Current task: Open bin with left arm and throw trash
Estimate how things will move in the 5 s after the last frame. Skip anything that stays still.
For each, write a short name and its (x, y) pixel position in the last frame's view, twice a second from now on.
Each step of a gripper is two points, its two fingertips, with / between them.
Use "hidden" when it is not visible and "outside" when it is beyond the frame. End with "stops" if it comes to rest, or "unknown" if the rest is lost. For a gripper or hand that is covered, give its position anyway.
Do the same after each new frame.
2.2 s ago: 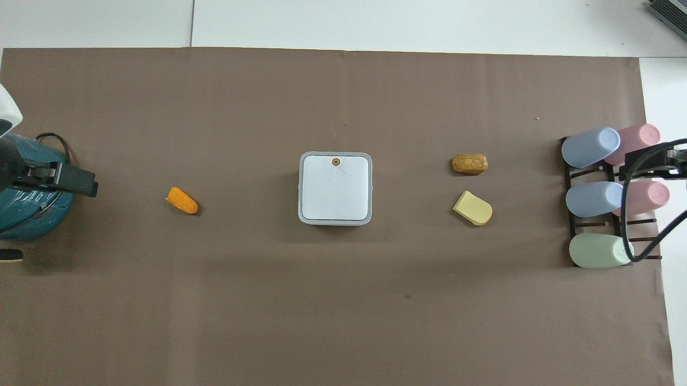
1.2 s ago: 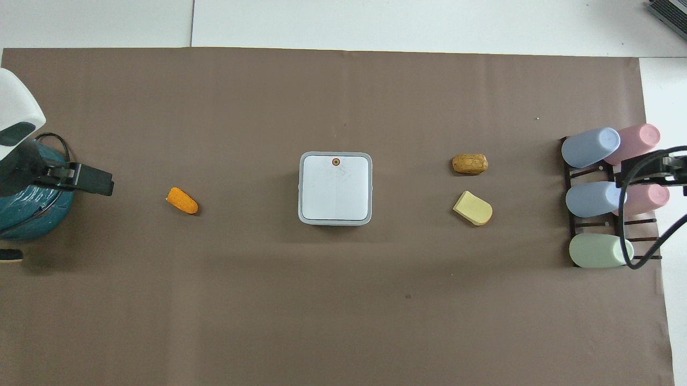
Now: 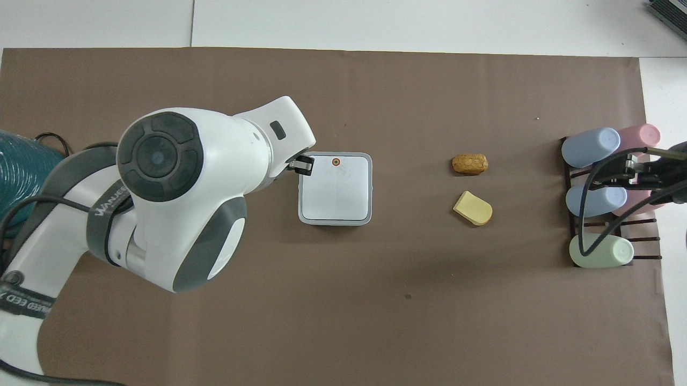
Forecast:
white bin lid: (336, 188) (336, 188) (336, 188) (336, 188) (335, 200) (335, 211) stops
yellow food wedge: (473, 208) (473, 208) (473, 208) (473, 208) (473, 208) (473, 208) (473, 205) (466, 187) (414, 175) (356, 183) hidden
left gripper: (311, 168)/(312, 164) (348, 164)/(349, 161) (353, 166)/(354, 163) (354, 167)/(355, 164) (324, 184)/(325, 180) (279, 195)/(280, 190) (217, 182)/(218, 178) (184, 174)/(185, 169) (170, 168)/(169, 161) (177, 173)/(174, 159) (178, 176)/(175, 161)
right gripper: (588, 182)/(588, 175) (514, 180)/(514, 168) (467, 188)/(469, 174) (461, 196)/(466, 179) (460, 205)/(468, 187) (461, 211)/(471, 194) (466, 205)/(477, 192) (461, 185)/(469, 170) (407, 173)/(413, 157) (341, 184)/(345, 167) (330, 188)/(333, 170)

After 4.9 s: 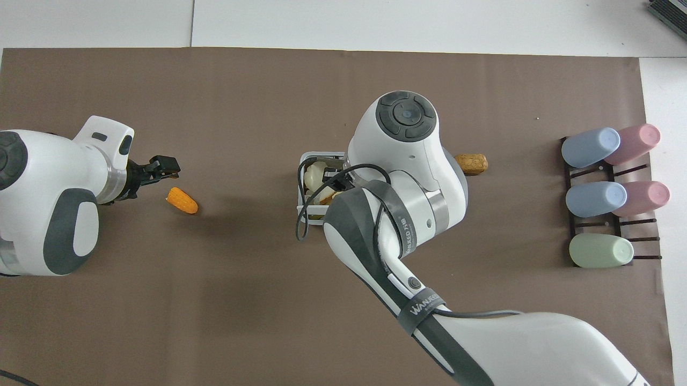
orange food piece: (182, 200) (182, 200) (182, 200) (182, 201) (188, 190) (222, 171) (286, 166) (320, 174) stops
brown bread roll: (469, 164) (469, 164) (469, 164) (469, 164) hidden hidden (469, 164) (469, 164) (469, 164) (456, 158) (414, 161)
left gripper: (178, 176)/(175, 161) (180, 185)/(183, 167) (181, 196)/(195, 175) (179, 200)/(193, 181) (182, 192)/(198, 176) (220, 171)/(236, 157) (286, 169)/(302, 156) (317, 176)/(337, 163) (320, 178)/(346, 164) (292, 169)/(295, 157) (211, 176)/(212, 162)
right gripper: (331, 188)/(334, 170) (326, 192)/(330, 175) (321, 198)/(325, 180) (324, 183)/(327, 164) (368, 154)/(370, 137) (437, 154)/(439, 135) (466, 180)/(474, 152) (468, 184)/(476, 154) (467, 181)/(474, 154) (447, 172)/(463, 150) (398, 173)/(414, 152)

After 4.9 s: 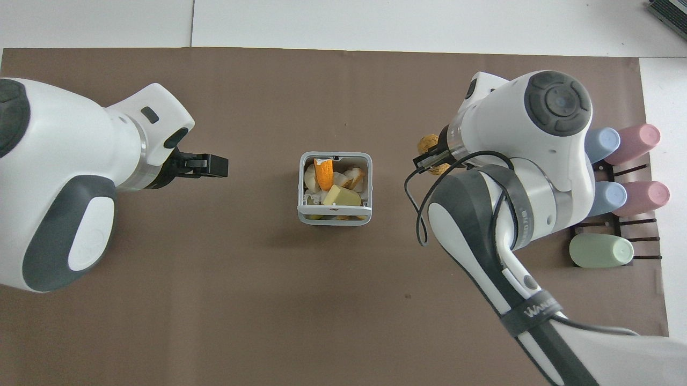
brown bread roll: (434, 154) (355, 181) (351, 185) (344, 189) hidden (348, 196) stops
left gripper: (227, 175)/(228, 161) (162, 179)/(163, 165) (116, 177)/(117, 166) (83, 179)/(85, 168) stops
right gripper: (419, 167)/(438, 145) (335, 191)/(342, 173) (327, 192)/(335, 176) (323, 202)/(327, 186) (324, 207)/(321, 194) (322, 204)/(318, 192) (330, 189)/(326, 177) (400, 148)/(398, 136) (452, 129)/(450, 115) (616, 153)/(615, 141) (636, 176)/(636, 162)

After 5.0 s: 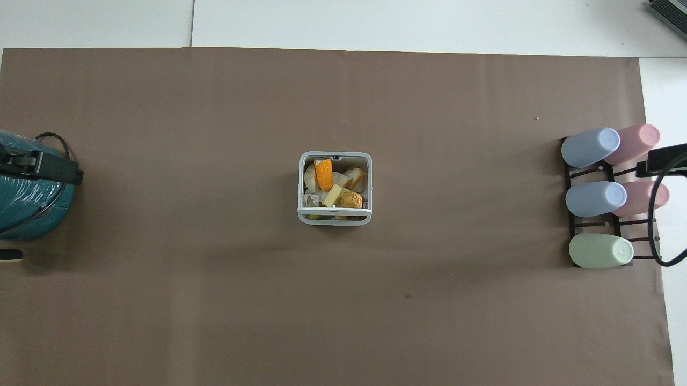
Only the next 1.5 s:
right gripper: (637, 177)/(637, 163) (633, 191)/(633, 177) (625, 197)/(624, 183) (622, 197)/(620, 183)

